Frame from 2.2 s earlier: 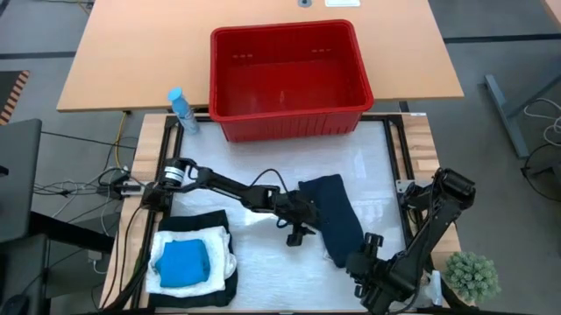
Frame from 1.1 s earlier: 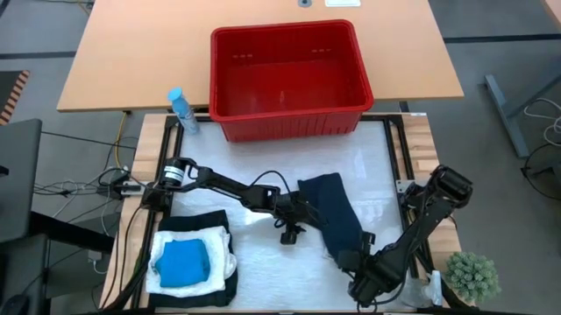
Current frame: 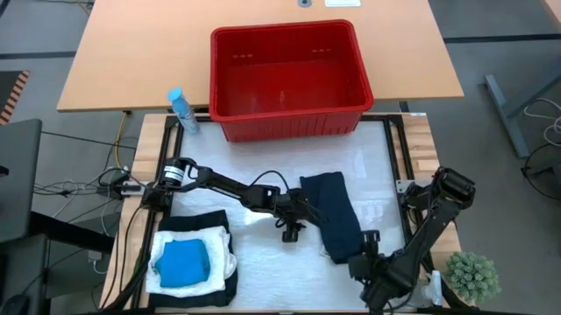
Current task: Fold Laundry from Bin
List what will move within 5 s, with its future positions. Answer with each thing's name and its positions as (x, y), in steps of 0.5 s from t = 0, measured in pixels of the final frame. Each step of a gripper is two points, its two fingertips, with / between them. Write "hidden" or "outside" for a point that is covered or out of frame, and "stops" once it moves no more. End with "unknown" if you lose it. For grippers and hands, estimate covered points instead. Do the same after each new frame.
robot's left gripper: (307, 217)/(307, 226) (308, 216)/(307, 225) (308, 213)/(307, 223) (307, 213)/(307, 222) (308, 207)/(307, 216) (316, 210)/(314, 219) (314, 207)/(313, 216) (317, 212)/(315, 220) (314, 217)/(313, 220) (306, 208)/(306, 208) (305, 204)/(305, 204)
robot's right gripper: (361, 259)/(360, 246) (362, 253)/(361, 241) (358, 251)/(356, 241) (356, 238)/(356, 237) (360, 239)/(360, 239) (365, 240)/(365, 240) (365, 240)/(365, 240) (364, 240)/(364, 240) (364, 240)/(364, 240) (365, 241)/(365, 240) (363, 253)/(363, 250)

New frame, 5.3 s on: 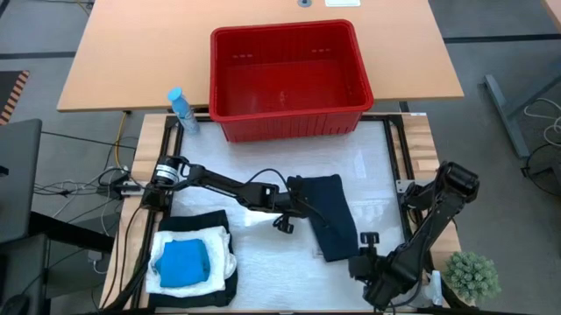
folded navy garment: (328, 215) (327, 217) (326, 220) (324, 221) (321, 221) (318, 221) (318, 225) (319, 229) stops
robot's left gripper: (305, 205)/(305, 205) (305, 202)/(305, 204) (305, 201)/(305, 202) (303, 198)/(303, 199) (300, 192)/(300, 194) (301, 222)/(301, 222) (303, 220)/(303, 220) (297, 231)/(297, 231) (297, 230)/(297, 230) (297, 228)/(297, 228) (310, 219)/(311, 220)
robot's right gripper: (357, 264)/(357, 255) (341, 236)/(343, 230) (326, 242)/(326, 242) (324, 255)/(324, 255) (326, 255)/(326, 255) (326, 256)/(326, 255) (325, 261)/(325, 261) (330, 272)/(330, 270) (333, 252)/(333, 251) (334, 260)/(334, 258) (332, 257)/(333, 255)

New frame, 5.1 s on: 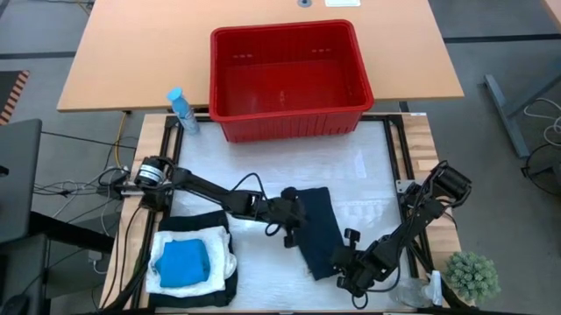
folded navy garment: (316, 232) (316, 232) (316, 232) (316, 232) (312, 216) (309, 209) (306, 206) (305, 206) (301, 208) stops
robot's left gripper: (312, 219)/(312, 220) (312, 214)/(313, 216) (291, 235)/(291, 236) (286, 229)/(286, 229) (282, 201)/(282, 201) (282, 194)/(282, 194) (301, 194)/(301, 194) (304, 200)/(304, 200) stops
robot's right gripper: (332, 258)/(332, 255) (327, 249)/(327, 247) (336, 230)/(336, 229) (334, 241)/(334, 240) (330, 243)/(330, 242) (322, 226)/(322, 226) (319, 218)/(319, 217) (317, 220)/(317, 220) (307, 226)/(307, 225) (318, 235)/(315, 229) (320, 244)/(310, 232)

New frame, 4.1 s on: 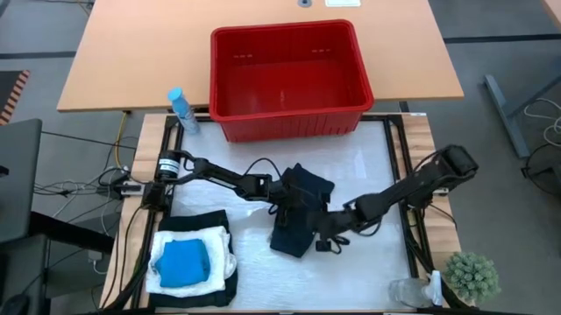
folded navy garment: (300, 209) (300, 209) (300, 209) (300, 209) (300, 210) (300, 210) (303, 214) (307, 218) (311, 223) stops
robot's left gripper: (302, 204)/(302, 204) (302, 204)/(302, 204) (302, 204)/(302, 204) (302, 205)/(302, 205) (302, 205)/(302, 205) (302, 205)/(302, 205) (302, 200)/(302, 200) (294, 212)/(294, 212) (294, 215)/(294, 215) (307, 220)/(307, 220) (298, 222)/(298, 222)
robot's right gripper: (304, 223)/(304, 221) (322, 237)/(317, 229) (317, 241)/(309, 229) (316, 240)/(307, 229) (310, 237)/(304, 227) (312, 236)/(312, 235) (314, 242)/(314, 242) (317, 247)/(317, 247) (318, 256)/(318, 256) stops

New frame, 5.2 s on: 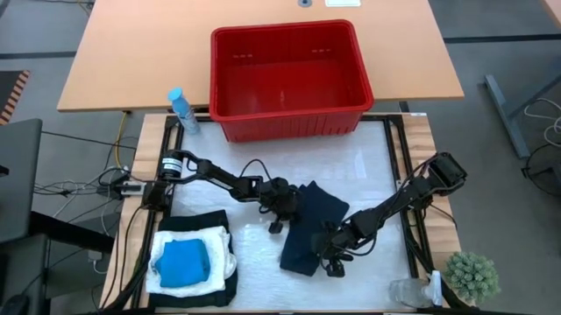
folded navy garment: (311, 227) (311, 223) (313, 218) (314, 214) stops
robot's right gripper: (319, 258)/(319, 258) (318, 247)/(318, 246) (315, 230)/(315, 230) (327, 221)/(327, 221) (332, 221)/(333, 220) (334, 222)/(336, 221) (336, 225)/(340, 221) (339, 226)/(345, 218) (342, 232)/(349, 227) (344, 235)/(351, 229) (320, 246)/(320, 235)

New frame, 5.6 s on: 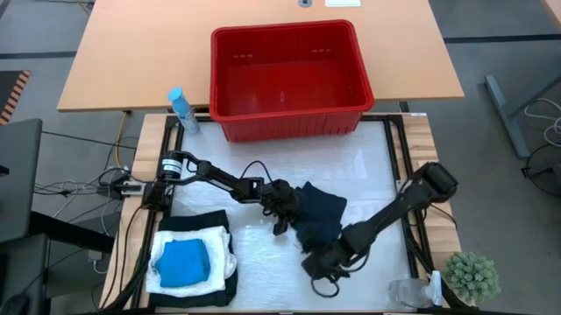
folded navy garment: (317, 215) (317, 214) (317, 213) (317, 209) (317, 209) (317, 209) (318, 208) (317, 205) stops
robot's right gripper: (308, 261)/(302, 252) (309, 242)/(304, 234) (316, 220)/(314, 213) (323, 209)/(323, 203) (324, 194)/(325, 187) (317, 252)/(317, 252) (311, 263)/(311, 263) (320, 227)/(320, 227) (320, 200)/(320, 200) (323, 178)/(323, 178) (319, 224)/(319, 224)

